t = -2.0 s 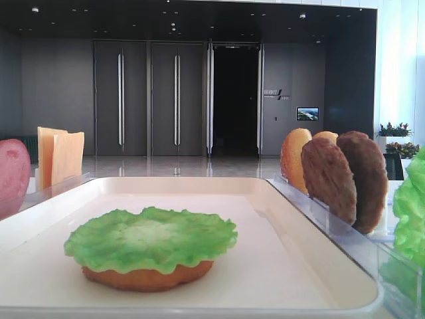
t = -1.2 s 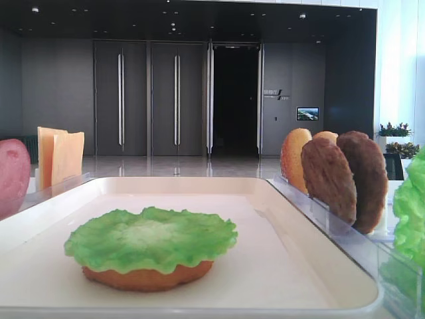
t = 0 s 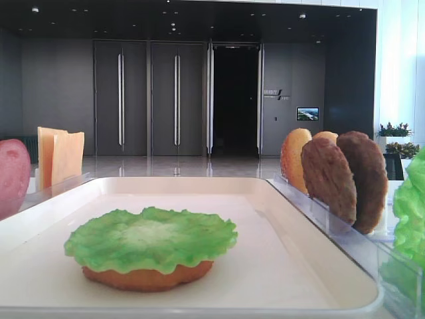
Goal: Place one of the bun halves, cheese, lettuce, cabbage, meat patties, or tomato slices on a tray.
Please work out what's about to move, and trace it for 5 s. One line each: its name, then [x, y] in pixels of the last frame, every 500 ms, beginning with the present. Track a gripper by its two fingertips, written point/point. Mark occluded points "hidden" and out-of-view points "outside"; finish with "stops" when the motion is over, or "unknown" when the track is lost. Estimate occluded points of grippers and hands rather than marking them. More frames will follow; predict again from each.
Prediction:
robot's left gripper: outside outside outside outside outside outside outside/[22, 93] outside/[28, 129] outside/[44, 155] outside/[46, 175] outside/[38, 180]

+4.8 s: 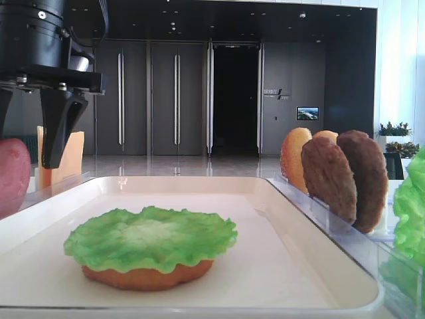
red tomato slice: [8, 179] [10, 180] [11, 151] [9, 106] hidden hidden hidden [11, 84] [106, 118] [140, 145] [159, 168]
robot's left gripper: outside/[44, 181] outside/[15, 178] outside/[1, 166] outside outside/[2, 42] outside outside outside [94, 108]/[100, 102] [169, 140]/[175, 134] [165, 163]/[171, 158]

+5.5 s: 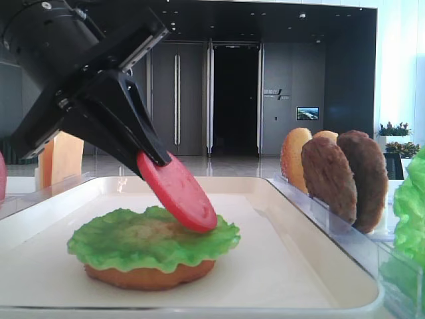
red tomato slice: [177, 191] [175, 191] [168, 196] [158, 214] [153, 225] stops
robot's left gripper: [166, 186]/[172, 180] [166, 185]/[172, 180] [146, 202]/[179, 173] [101, 229]/[156, 191] [50, 234]/[114, 201] [27, 79]/[76, 64] outside/[33, 49] outside outside outside outside

